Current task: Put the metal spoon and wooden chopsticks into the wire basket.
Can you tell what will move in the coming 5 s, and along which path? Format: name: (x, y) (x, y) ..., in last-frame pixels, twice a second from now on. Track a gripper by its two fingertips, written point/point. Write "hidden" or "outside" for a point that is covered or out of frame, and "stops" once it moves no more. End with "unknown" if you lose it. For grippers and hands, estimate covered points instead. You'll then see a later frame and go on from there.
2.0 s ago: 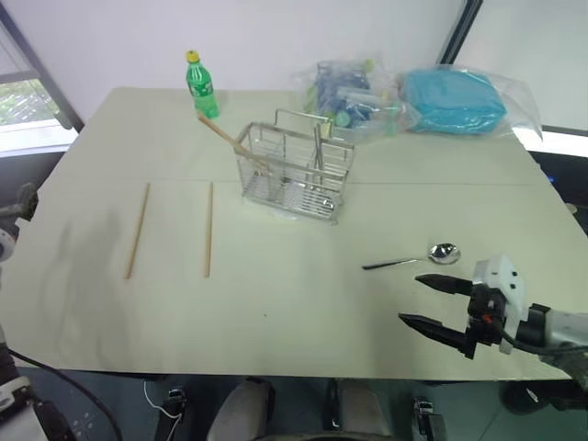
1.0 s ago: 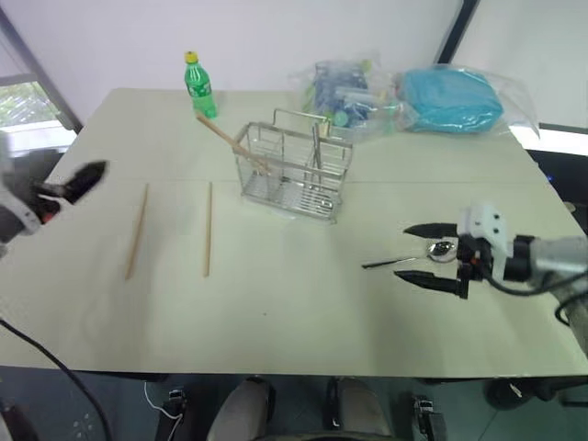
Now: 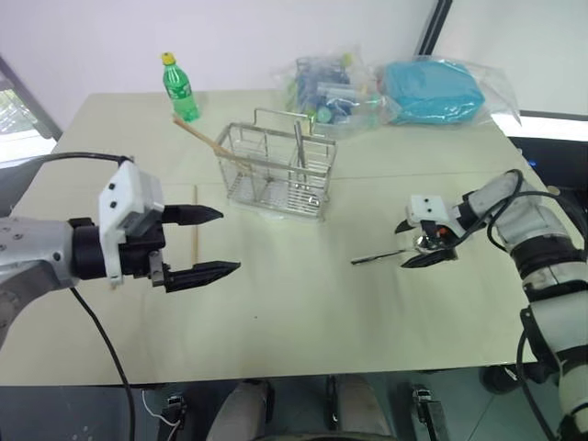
metal spoon: (404, 251) (368, 185) (332, 120) (301, 83) (294, 122) (286, 160) (288, 168) (298, 169) stops
wooden chopstick: (122, 240) (121, 240) (120, 240) (119, 240) (114, 242) (110, 243) (115, 242) (126, 235) (123, 237) (129, 230) (162, 173)
left gripper: (242, 265)/(224, 215) (236, 246)/(217, 197) (231, 226)/(210, 180) (221, 203)/(196, 159) (194, 161)/(159, 126) (167, 120)/(123, 94) (115, 153)/(66, 144) (125, 213)/(81, 209) (145, 212)/(107, 209) (131, 212)/(122, 210) (162, 139)/(153, 138)
right gripper: (394, 232)/(401, 266) (361, 177)/(363, 199) (328, 121)/(326, 131) (300, 64)/(294, 68) (322, 51)/(307, 55) (343, 37)/(321, 41) (342, 145)/(333, 167) (339, 217)/(334, 247) (342, 218)/(335, 246) (350, 215)/(343, 243) (354, 213)/(344, 239)

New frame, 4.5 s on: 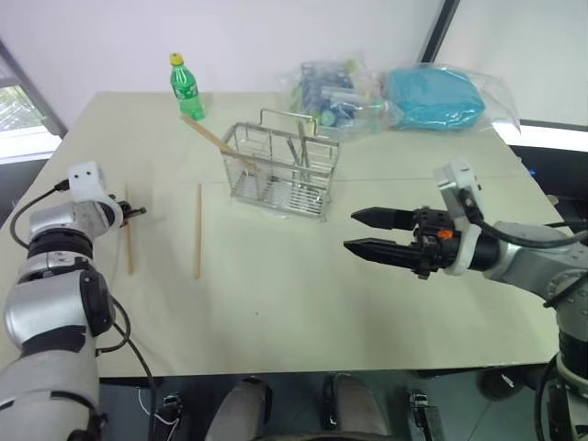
wooden chopstick: (129, 230) (162, 173) (196, 117) (226, 74) (239, 108) (236, 123) (231, 125) (231, 125) (235, 125) (240, 126) (241, 126)
left gripper: (131, 212)/(122, 210) (162, 139)/(153, 138) (192, 66)/(185, 65) (221, 7)/(214, 7) (243, 4)/(198, 6) outside (100, 51)/(46, 43) (199, 208)/(162, 201) (209, 209)/(172, 204) (219, 206)/(182, 202) (201, 206)/(192, 205)
right gripper: (350, 215)/(343, 243) (354, 213)/(344, 239) (357, 211)/(346, 235) (360, 209)/(347, 232) (361, 207)/(348, 229) (358, 204)/(345, 226) (354, 207)/(343, 230) (350, 213)/(339, 236) (351, 216)/(341, 239) (353, 216)/(342, 239) (352, 211)/(341, 234)

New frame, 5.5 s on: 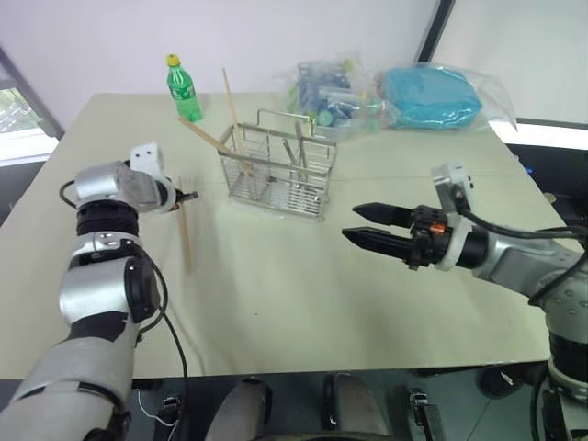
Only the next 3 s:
wooden chopstick: (236, 125) (238, 125) (239, 125) (234, 126) (228, 127) stops
wooden chopstick: (184, 224) (134, 126) (112, 26) (197, 52) (233, 115) (231, 128) (231, 129)
left gripper: (186, 198)/(176, 197) (121, 88)/(113, 87) outside (223, 0)/(215, 0) (233, 0)/(201, 0) outside (130, 160)/(105, 115)
right gripper: (352, 209)/(342, 232) (356, 184)/(344, 207) (362, 163)/(348, 185) (372, 153)/(354, 172) (377, 150)/(358, 166) (383, 161)/(365, 178) (391, 175)/(376, 195)

